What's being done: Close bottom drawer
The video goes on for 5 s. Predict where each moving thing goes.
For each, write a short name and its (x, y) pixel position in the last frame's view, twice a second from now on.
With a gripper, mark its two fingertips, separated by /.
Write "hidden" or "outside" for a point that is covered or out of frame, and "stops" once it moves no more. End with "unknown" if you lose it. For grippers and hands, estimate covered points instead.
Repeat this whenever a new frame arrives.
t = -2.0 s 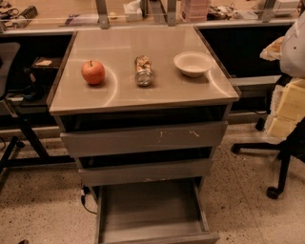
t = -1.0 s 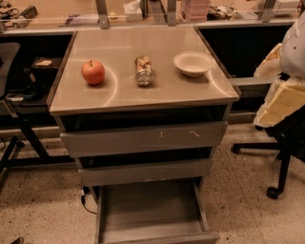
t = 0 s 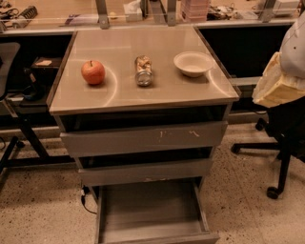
robot gripper with yellow fingers: (254, 95)/(254, 100) (256, 113)/(257, 119) (255, 156)/(257, 162) (248, 195)/(250, 200) (245, 208)/(246, 213) (242, 218)/(243, 223) outside outside outside outside outside

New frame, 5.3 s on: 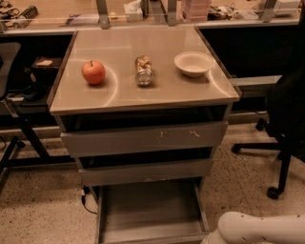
gray wooden drawer: (152, 214) (152, 214) (152, 214) (152, 214) (152, 214) (151, 210) (151, 209) (151, 209) (151, 207) (150, 204) (150, 203)
robot gripper with yellow fingers: outside outside outside outside (176, 242)/(178, 242) (174, 242)/(176, 242) (176, 240)/(175, 242) (179, 237)/(175, 242) (181, 236)/(175, 242) (183, 234)/(175, 242) (180, 236)/(175, 242)

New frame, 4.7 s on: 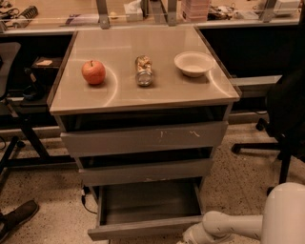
gray wooden drawer: (150, 203) (150, 203) (150, 203) (150, 203) (150, 203) (150, 203) (150, 202) (150, 202) (150, 202) (149, 196) (149, 193)
robot gripper with yellow fingers: (184, 234)/(175, 242) (178, 237)/(175, 242) (173, 241)/(174, 242) (169, 238)/(171, 241) (167, 235)/(168, 238) (166, 233)/(167, 236) (165, 231)/(166, 234) (165, 231)/(166, 234) (165, 231)/(166, 234) (174, 221)/(162, 241) (175, 220)/(162, 242)

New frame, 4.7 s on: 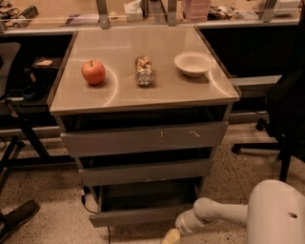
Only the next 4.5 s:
gray wooden drawer: (149, 194) (148, 193) (148, 193) (148, 193) (148, 193) (148, 192) (148, 190) (148, 190) (148, 190) (147, 182)
robot gripper with yellow fingers: (177, 218)/(161, 242) (174, 221)/(162, 241) (171, 224)/(163, 239) (165, 229)/(165, 232) (163, 222)/(164, 225) (162, 215)/(164, 218) (163, 212)/(164, 215) (163, 212)/(164, 214) (163, 211)/(164, 214) (169, 202)/(159, 224)

